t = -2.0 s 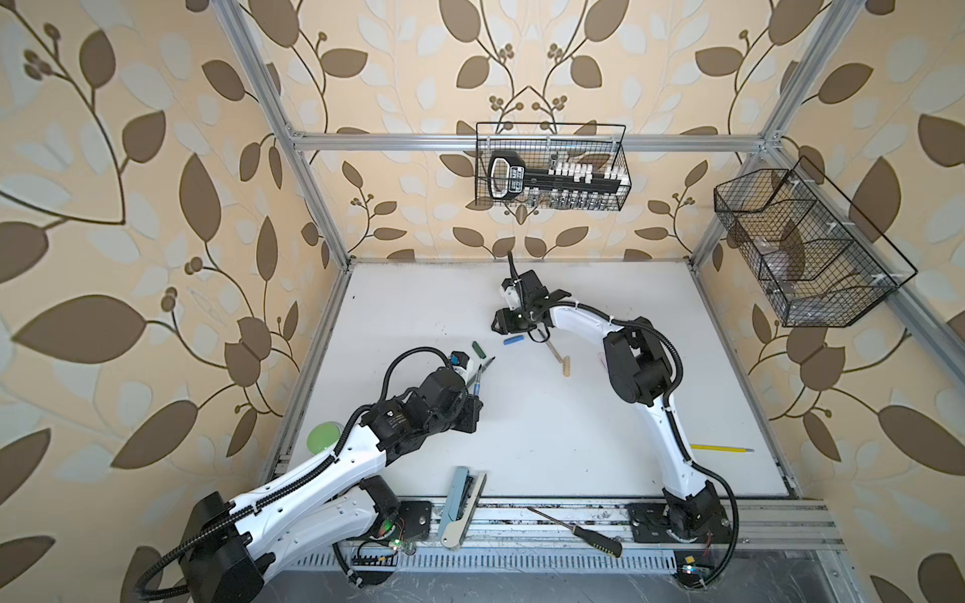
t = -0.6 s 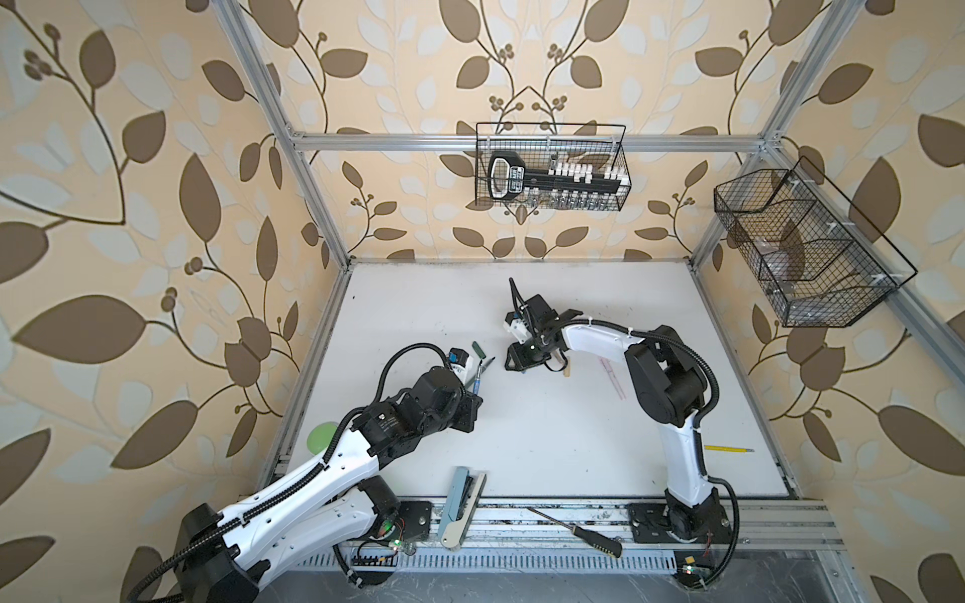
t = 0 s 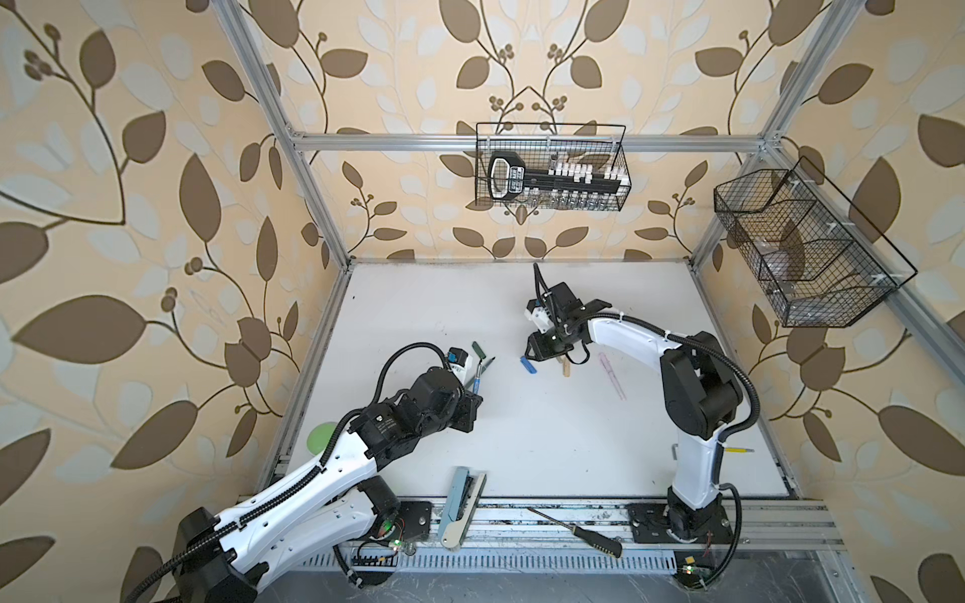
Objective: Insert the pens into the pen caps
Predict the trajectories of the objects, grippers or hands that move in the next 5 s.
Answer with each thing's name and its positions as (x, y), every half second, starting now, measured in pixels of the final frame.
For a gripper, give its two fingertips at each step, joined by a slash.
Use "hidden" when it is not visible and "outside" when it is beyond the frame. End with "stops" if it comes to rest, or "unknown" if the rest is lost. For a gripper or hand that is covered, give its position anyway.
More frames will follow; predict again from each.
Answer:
blue pen: (477, 384) (478, 384) (478, 384) (479, 385) (480, 386) (480, 386) (480, 386) (487, 387) (513, 385) (535, 381) (540, 375)
blue pen cap: (528, 365) (528, 367) (535, 375) (541, 381) (540, 381) hidden (540, 380) hidden (559, 354) (558, 337) (554, 332)
robot's left gripper: (476, 399)/(479, 400) (477, 400)/(480, 401) (476, 400)/(480, 401) (478, 401)/(481, 401) (480, 401)/(483, 401) (479, 402)/(482, 403) (479, 401)/(482, 402) (481, 402)/(484, 404) (508, 406)/(511, 408) (536, 395)/(538, 397) (538, 391)/(540, 393)
robot's right gripper: (526, 356)/(538, 353) (508, 359)/(521, 355) (520, 377)/(530, 373) (535, 371)/(546, 367) (537, 381)/(546, 378) (534, 376)/(543, 373) (535, 379)/(542, 376) (537, 377)/(543, 375) (550, 356)/(555, 356) (553, 333)/(556, 333) (550, 330)/(552, 331)

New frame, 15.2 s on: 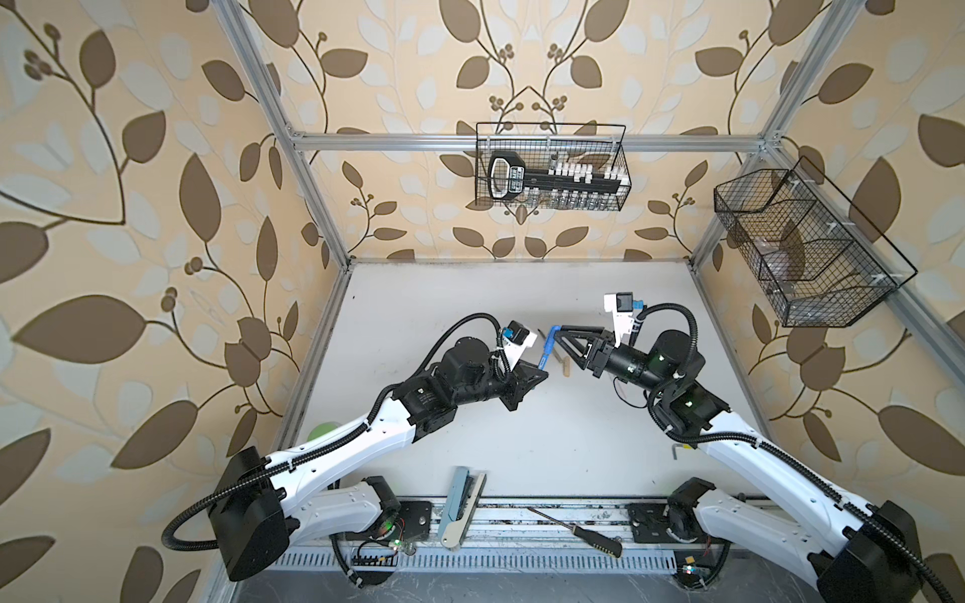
blue pen: (543, 360) (544, 360) (545, 350) (550, 345) (572, 360) (594, 374) (591, 376) stops
blue pen cap: (550, 339) (549, 347) (551, 337) (556, 331) (577, 345) (599, 359) stops
robot's left gripper: (543, 372)/(545, 374) (544, 374)/(546, 376) (545, 362)/(548, 364) (543, 347)/(545, 349) (562, 351)/(564, 353) (592, 388)/(595, 389) (589, 386)/(599, 386) (565, 380)/(599, 382) (481, 345)/(517, 343) (451, 366)/(488, 368) (452, 368)/(490, 371)
robot's right gripper: (555, 335)/(560, 330) (549, 331)/(550, 330) (551, 326)/(553, 325) (551, 317)/(553, 317) (581, 310)/(590, 310) (632, 331)/(650, 334) (627, 357)/(648, 360) (623, 357)/(644, 361) (554, 335)/(572, 332) (540, 338)/(553, 332) (542, 341)/(548, 338)

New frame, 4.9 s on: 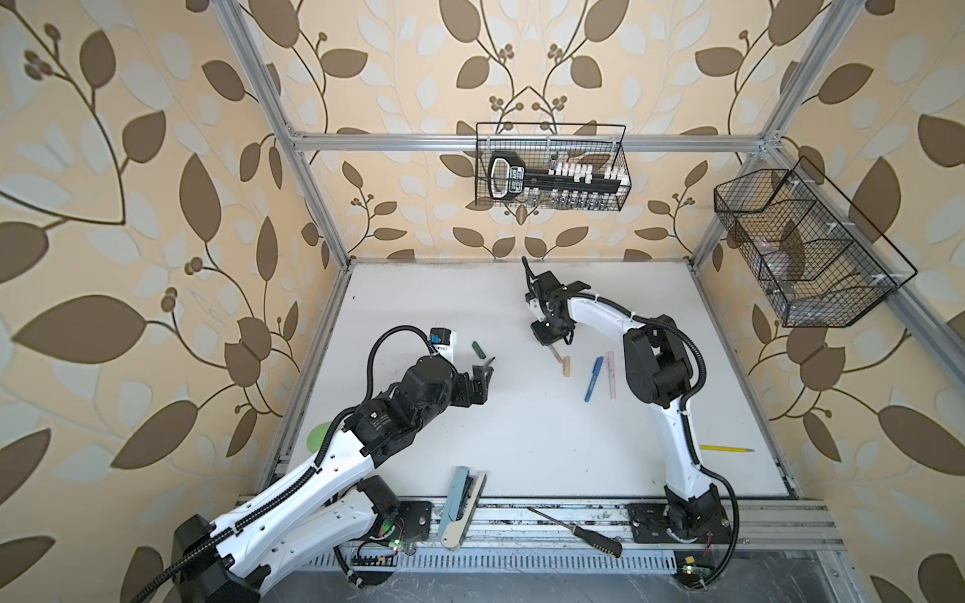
beige pen: (550, 345) (544, 348) (549, 348) (548, 351) (546, 354) (543, 359) (536, 366) (530, 373) (535, 379) (542, 384) (551, 382)
beige pen cap: (565, 366) (565, 366) (565, 366) (565, 366) (565, 366) (565, 366) (565, 366) (565, 366) (566, 360) (567, 353) (567, 345)
robot's left gripper: (452, 368)/(490, 371) (459, 370)/(496, 373) (503, 375)/(534, 381) (536, 370)/(551, 373) (548, 367)/(551, 368) (541, 375)/(543, 375) (531, 385)/(534, 386) (527, 389)/(529, 391) (524, 391)/(527, 392) (531, 399)/(533, 400) (549, 398)/(551, 400)
robot's right gripper: (542, 341)/(550, 337) (538, 341)/(540, 341) (547, 339)/(549, 340) (545, 344)/(546, 345) (545, 343)/(546, 343) (558, 342)/(566, 344) (571, 366)/(580, 368) (566, 365)/(574, 367) (564, 367)/(571, 368) (564, 360)/(568, 360) (564, 338)/(567, 339)

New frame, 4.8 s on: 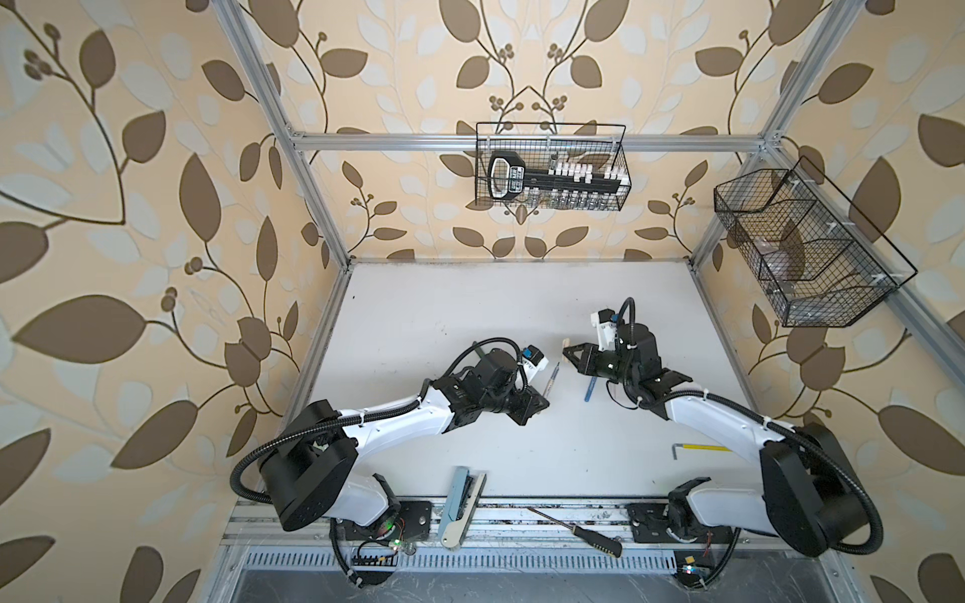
beige pen: (549, 384) (553, 380) (557, 377) (558, 377) (558, 375) (560, 372) (564, 369) (565, 369) (566, 365) (566, 355) (570, 342)
beige pen cap: (565, 348) (568, 342) (570, 337) (569, 338) (569, 340) (569, 344) (573, 343) (573, 345) (573, 345) (574, 336) (580, 321)
robot's left gripper: (543, 402)/(546, 403) (551, 398)/(553, 400) (553, 396)/(556, 398) (554, 394)/(557, 396) (556, 392)/(558, 394) (557, 388)/(560, 390) (564, 377)/(566, 379) (564, 381)/(566, 383) (564, 379)/(565, 381) (565, 355)/(566, 357) (565, 355)/(567, 356)
robot's right gripper: (564, 351)/(568, 352) (570, 332)/(572, 332) (567, 338)/(570, 338) (568, 339)/(571, 340) (567, 342)/(569, 342) (568, 346)/(571, 346) (562, 356)/(571, 353) (571, 336)/(580, 334) (568, 336)/(569, 336) (575, 322)/(576, 322) (576, 323)/(578, 323)

